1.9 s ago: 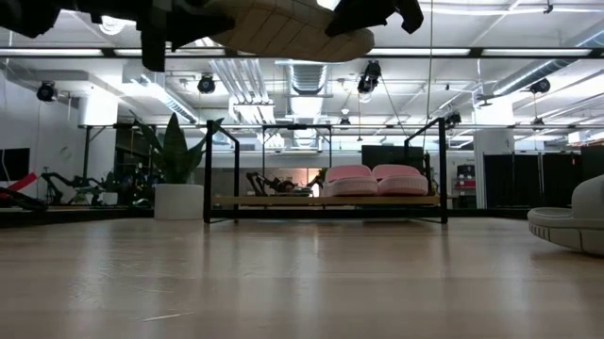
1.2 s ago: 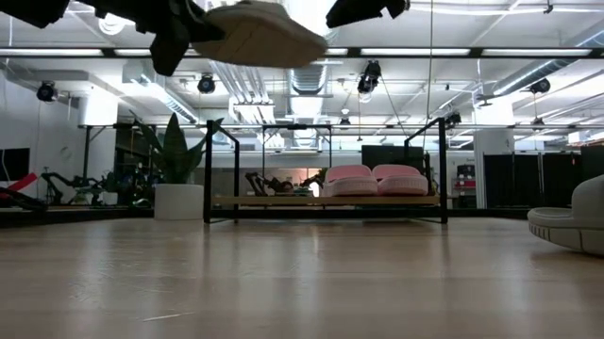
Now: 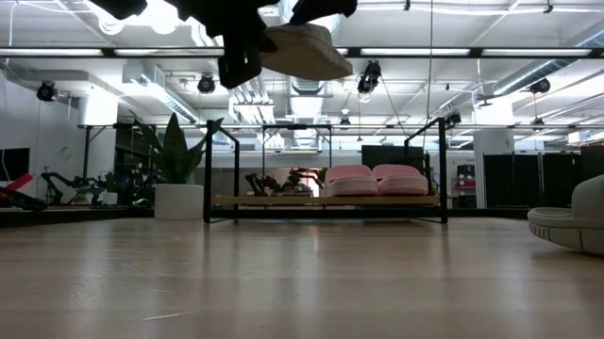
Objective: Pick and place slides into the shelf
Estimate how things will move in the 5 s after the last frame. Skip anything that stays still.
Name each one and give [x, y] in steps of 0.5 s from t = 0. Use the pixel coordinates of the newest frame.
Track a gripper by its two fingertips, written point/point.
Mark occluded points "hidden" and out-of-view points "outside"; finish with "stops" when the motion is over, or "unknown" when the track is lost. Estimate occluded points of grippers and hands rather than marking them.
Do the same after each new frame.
beige slide sandal: [300, 52] [310, 51] [312, 51] [311, 51] [310, 52] [291, 65] [298, 50] [304, 45] [309, 38] [311, 37] [327, 44]
robot's left gripper: [268, 44]/[268, 45] [279, 35]/[279, 37] [280, 33]/[281, 35] [280, 34]/[280, 36] [278, 42]/[279, 43] [261, 52]/[261, 54] [265, 40]/[265, 42] [269, 36]/[270, 37] [273, 31]/[274, 32] [275, 31]/[275, 33] [267, 26]/[269, 35]
robot's right gripper: [294, 20]/[295, 11] [304, 29]/[305, 16] [306, 27]/[307, 20] [308, 25]/[308, 24] [305, 20]/[305, 14] [341, 2]/outside outside outside/[336, 9] [339, 12]/[335, 25] [332, 15]/[329, 23] [332, 26]/[332, 26]

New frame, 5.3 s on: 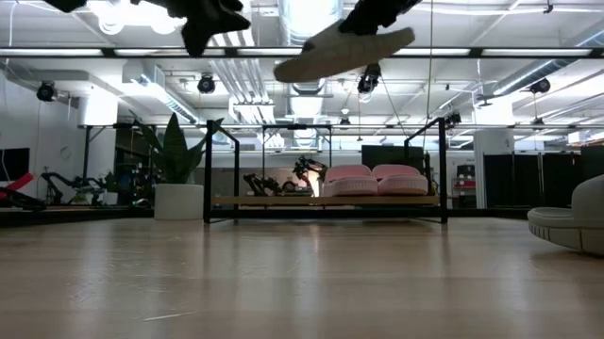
beige slide sandal: [343, 52] [320, 50] [299, 49] [297, 51] [293, 53] [282, 56] [296, 80] [303, 69] [303, 72] [301, 77] [303, 81]
robot's left gripper: [239, 9]/[245, 24] [225, 6]/[230, 19] [232, 4]/[233, 20] [239, 23]/[241, 41] [247, 38]/[247, 40] [234, 49]/[234, 50] [258, 66]/[259, 68] [268, 54]/[269, 56] stops
robot's right gripper: [339, 31]/[339, 31] [328, 24]/[328, 24] [324, 19]/[324, 19] [328, 9]/[328, 9] [328, 5]/[328, 5] [316, 35]/[314, 38] [309, 23]/[305, 18] [308, 46]/[305, 33] [305, 58]/[304, 42] [306, 57]/[306, 46] [306, 58]/[306, 57]

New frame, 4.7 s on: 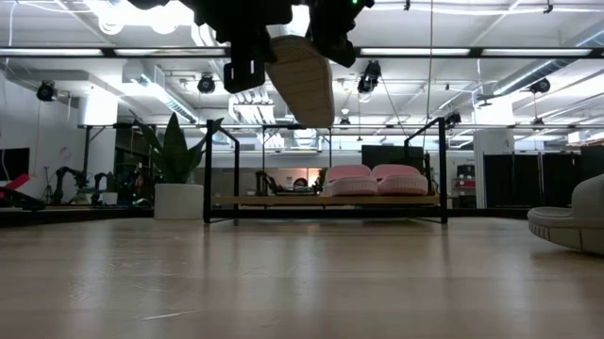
beige slide sandal: [300, 80] [305, 82] [300, 85] [291, 100] [295, 130] [296, 154] [298, 169] [294, 167] [296, 174] [298, 183] [298, 183]
robot's left gripper: [270, 52]/[270, 54] [271, 48]/[271, 57] [239, 44]/[243, 54] [199, 28]/[205, 31] [193, 24]/[198, 26] [195, 29]/[200, 32] stops
robot's right gripper: [306, 60]/[306, 56] [306, 56]/[306, 56] [303, 59]/[303, 59] [289, 67]/[289, 67] [301, 105]/[301, 105] [296, 128]/[296, 128] [299, 147]/[299, 146] [297, 145]/[298, 142] [296, 147]/[298, 141] [301, 153]/[304, 143] [312, 77]/[315, 76]

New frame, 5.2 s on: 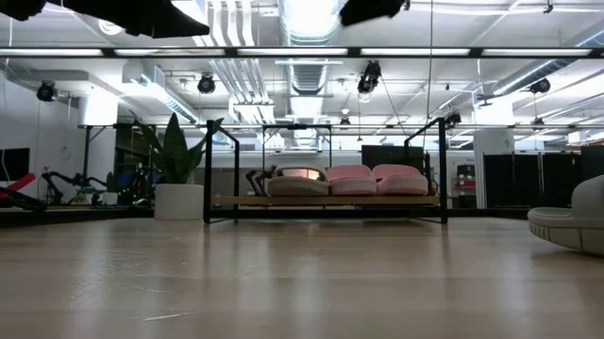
beige slide sandal: [578, 218] [578, 218] [578, 218] [578, 218] [578, 218] [578, 218] [566, 217] [491, 101] [437, 15] hidden hidden
robot's left gripper: [201, 27]/[205, 29] [206, 37]/[210, 37] [226, 43]/[227, 34] [243, 56]/[243, 45] [246, 49]/[246, 37] [246, 49]/[246, 37] [246, 49]/[246, 38] [246, 47]/[246, 37] outside outside outside
robot's right gripper: [338, 24]/[339, 30] outside outside outside outside outside outside [574, 107]/[574, 106] outside outside outside

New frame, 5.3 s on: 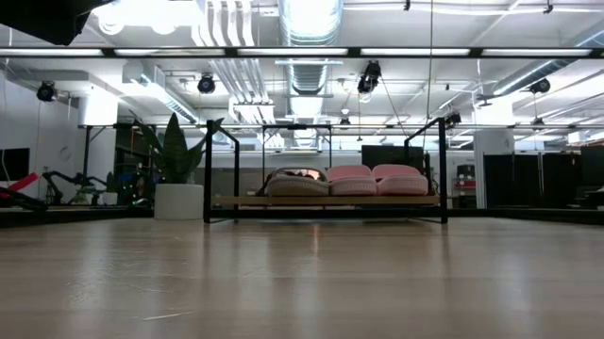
beige slide sandal: hidden hidden hidden hidden hidden [304, 17] [280, 33] [266, 77] [262, 117] [254, 138] [247, 143]
robot's left gripper: outside outside outside outside outside outside outside [257, 66]/[257, 67] [259, 121]/[260, 121] [243, 140]/[243, 141] [242, 147]/[242, 148]

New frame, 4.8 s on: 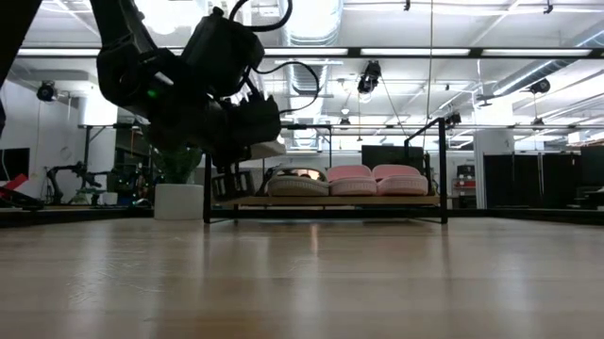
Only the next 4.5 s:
beige slide sandal: [248, 142] [245, 145] [242, 156] [239, 169] [235, 178] stops
robot's left gripper: [240, 145]/[240, 146] [237, 151]/[237, 152] [233, 154]/[233, 155] [238, 150]/[237, 166] [249, 154]/[247, 175] [239, 167]/[237, 188] [251, 138]/[249, 150] [233, 145]/[232, 161] [233, 155]/[233, 172] [237, 162]/[236, 163]

